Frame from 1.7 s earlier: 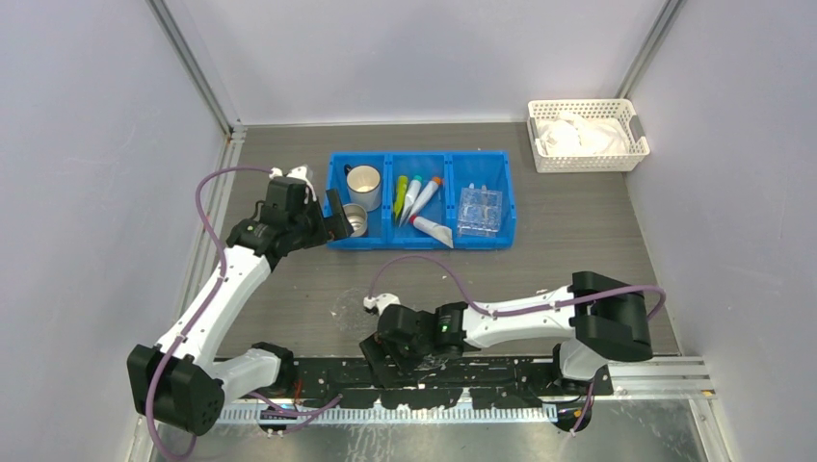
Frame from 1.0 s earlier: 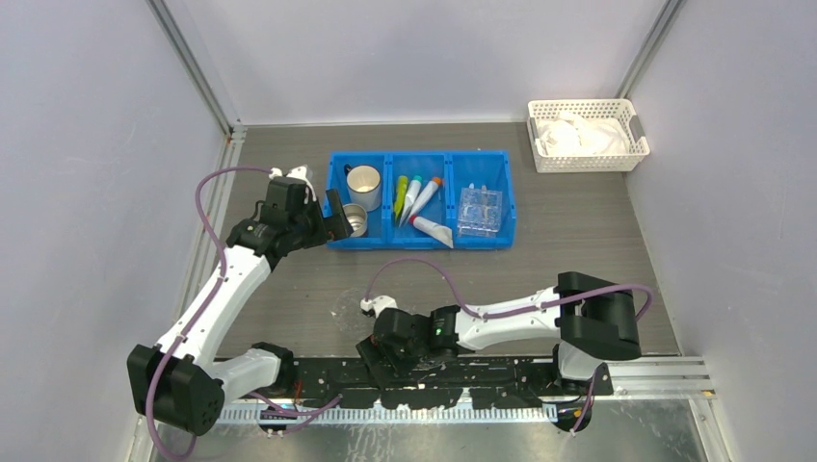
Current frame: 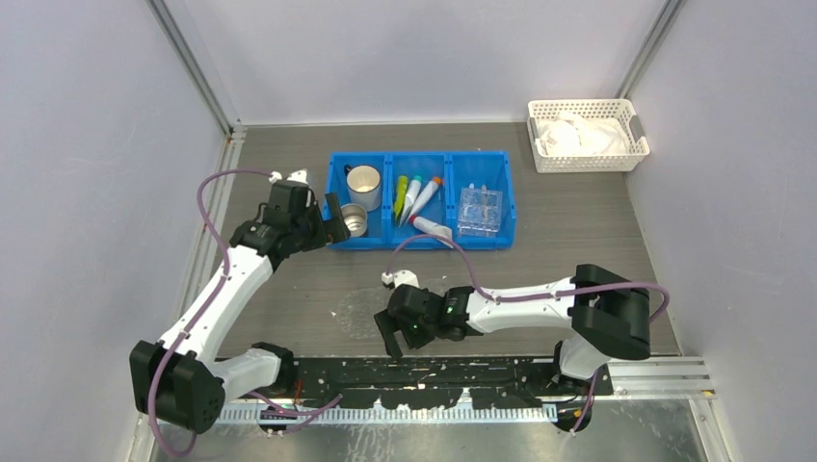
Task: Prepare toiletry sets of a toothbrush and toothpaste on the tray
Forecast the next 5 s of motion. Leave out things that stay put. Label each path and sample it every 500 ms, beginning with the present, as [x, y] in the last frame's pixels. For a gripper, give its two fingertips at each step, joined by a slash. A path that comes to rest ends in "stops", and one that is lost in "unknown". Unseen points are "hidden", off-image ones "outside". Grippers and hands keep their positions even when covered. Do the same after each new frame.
clear oval tray: [392, 315] [392, 315] [392, 315] [393, 315] [399, 310] [402, 305] [403, 303] [404, 299] stops
robot's left gripper: [312, 242]/[347, 232] [298, 265]/[332, 248] [314, 309]/[344, 288] [330, 321]/[362, 304] [341, 317]/[374, 301] [344, 315]/[378, 299] [344, 314]/[378, 299] [343, 310]/[377, 294] [342, 299]/[376, 283] [331, 277]/[366, 262] [329, 275]/[364, 263]
robot's right gripper: [389, 351]/[419, 333] [373, 321]/[408, 304] [400, 293]/[437, 284] [401, 311]/[436, 301] [411, 306]/[447, 298] [409, 295]/[445, 289] [405, 290]/[440, 286] [404, 288]/[439, 284] [405, 286]/[439, 282] [421, 267]/[458, 263] [463, 211]/[493, 216]

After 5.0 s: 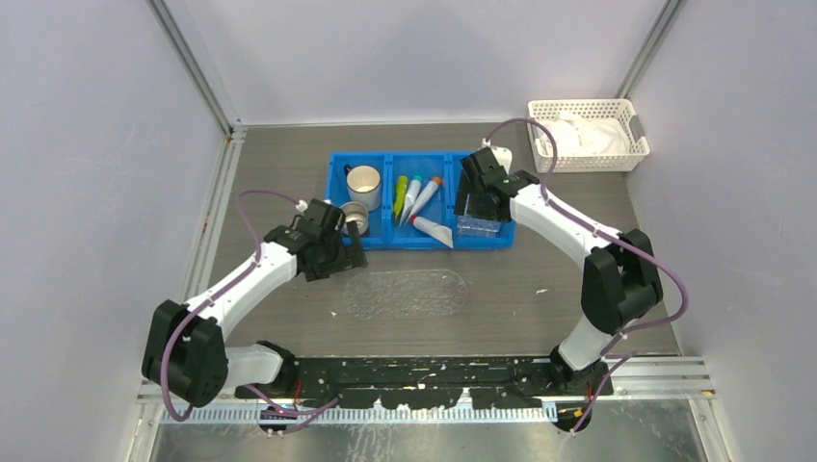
clear square toothbrush holder: [480, 211] [482, 209] [484, 208] [485, 205] [488, 195] [478, 211] [442, 264] [424, 274] [409, 278] stops
robot's right gripper: [463, 212]/[493, 216] [464, 209]/[486, 212] [477, 208]/[495, 211] [482, 207]/[486, 208] [492, 185]/[497, 186] [474, 219]/[480, 219] [446, 269]/[452, 269] [419, 276]/[425, 276] [405, 282]/[410, 282] stops

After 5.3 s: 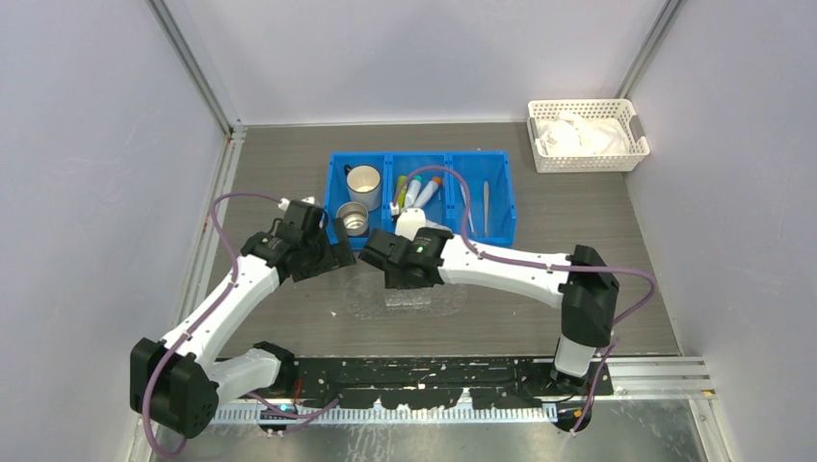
white enamel mug: [364, 186] [364, 186] [364, 186] [365, 186] [366, 185] [366, 185] [360, 193] [348, 210] [344, 250] [356, 277] [360, 274]
robot's left gripper: [318, 272]/[353, 260] [319, 246]/[355, 236] [337, 195]/[363, 188] [348, 189]/[364, 184] [347, 185]/[358, 181] [349, 184]/[356, 182] [350, 185]/[352, 185] [337, 164]/[338, 164] [319, 256]/[321, 256] [339, 271]/[342, 272] [342, 267]/[345, 267]
robot's right gripper: [396, 279]/[415, 278] [435, 203]/[455, 206] [388, 173]/[403, 173] [424, 178]/[439, 178] [427, 194]/[442, 194] [427, 193]/[441, 194] [428, 196]/[443, 197] [437, 189]/[452, 189] [458, 196]/[474, 197] [466, 211]/[482, 212] [468, 220]/[484, 220]

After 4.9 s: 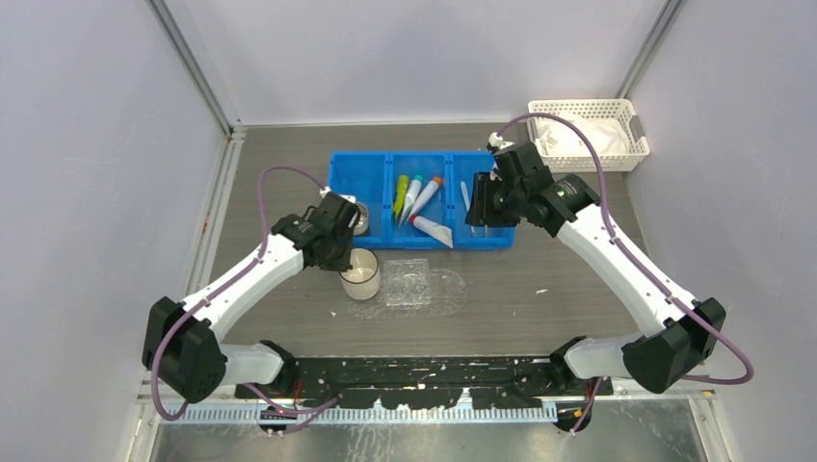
steel cup: [352, 219] [352, 219] [352, 219] [352, 219] [352, 219] [352, 219] [356, 210] [361, 198] [407, 215] [456, 259] [450, 281]
robot's left gripper: [341, 267]/[344, 267] [342, 277]/[344, 277] [343, 277]/[350, 277] [328, 252]/[347, 252] [296, 259]/[338, 255] [292, 262]/[334, 258] [294, 266]/[335, 262] [295, 263]/[336, 259] [300, 262]/[340, 257] stops
robot's right gripper: [468, 220]/[484, 220] [468, 225]/[483, 225] [467, 226]/[483, 226] [455, 218]/[471, 218] [370, 207]/[384, 202] [365, 210]/[381, 204] [356, 220]/[369, 214] [367, 213]/[370, 212] [427, 191]/[430, 190] [480, 272]/[483, 271] [462, 279]/[465, 278]

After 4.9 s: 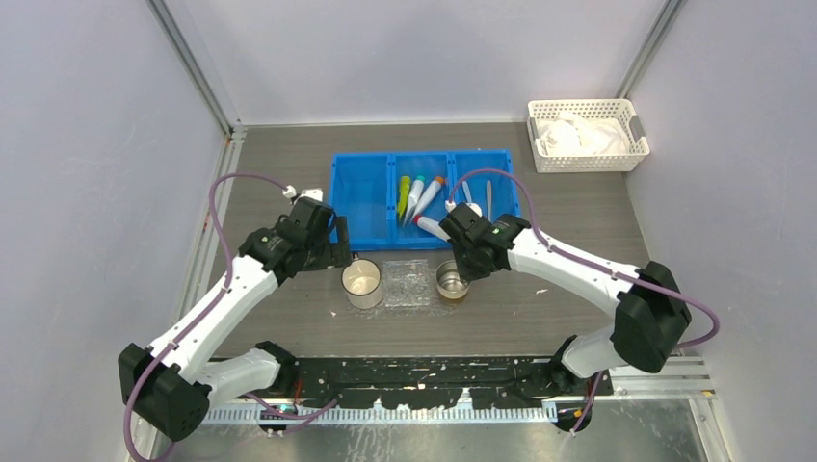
white toothpaste tube with red cap: [437, 230] [437, 230] [437, 230] [437, 230] [436, 229] [435, 228] [435, 228] [437, 226] [441, 222] [437, 235] [432, 249]
robot's right gripper: [466, 278]/[469, 277] [455, 278]/[462, 276] [455, 271]/[471, 267] [462, 239]/[476, 237] [452, 245]/[463, 243] [450, 243]/[460, 241] [455, 238]/[462, 238] [450, 236]/[454, 236] [452, 228]/[453, 228] [457, 193]/[458, 192] [444, 250]/[445, 250]

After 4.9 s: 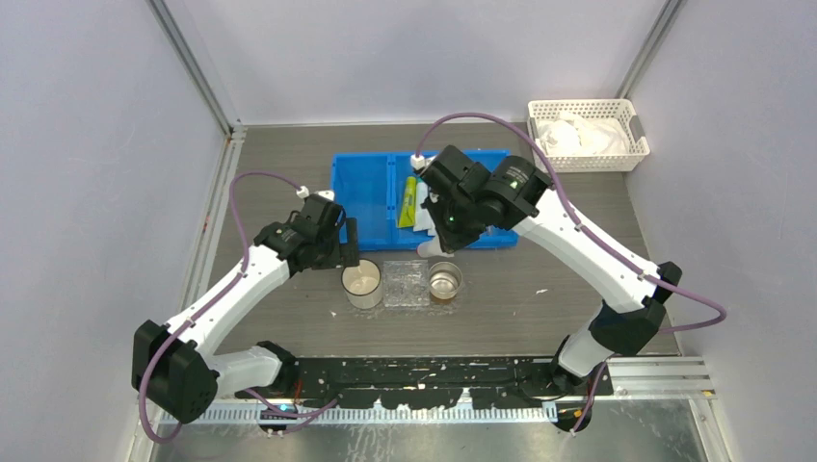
white toothpaste tube with red cap: [433, 248] [428, 256] [423, 257] [422, 259] [420, 262] stops
robot's left gripper: [315, 262]/[354, 259] [314, 266]/[353, 264] [313, 265]/[352, 262] [313, 265]/[352, 263] [313, 265]/[352, 263] [313, 263]/[352, 260] [310, 259]/[349, 256] [309, 258]/[349, 256] [307, 259]/[346, 256] [300, 257]/[341, 254] [296, 257]/[337, 254]
robot's right gripper: [445, 246]/[446, 246] [435, 254]/[436, 253] [426, 252]/[427, 252] [425, 256]/[426, 255] [424, 261]/[425, 260] [419, 264]/[421, 263] [420, 261]/[421, 260] [413, 263]/[424, 255] [403, 231]/[426, 219] [416, 185]/[438, 184] [418, 193]/[430, 192]

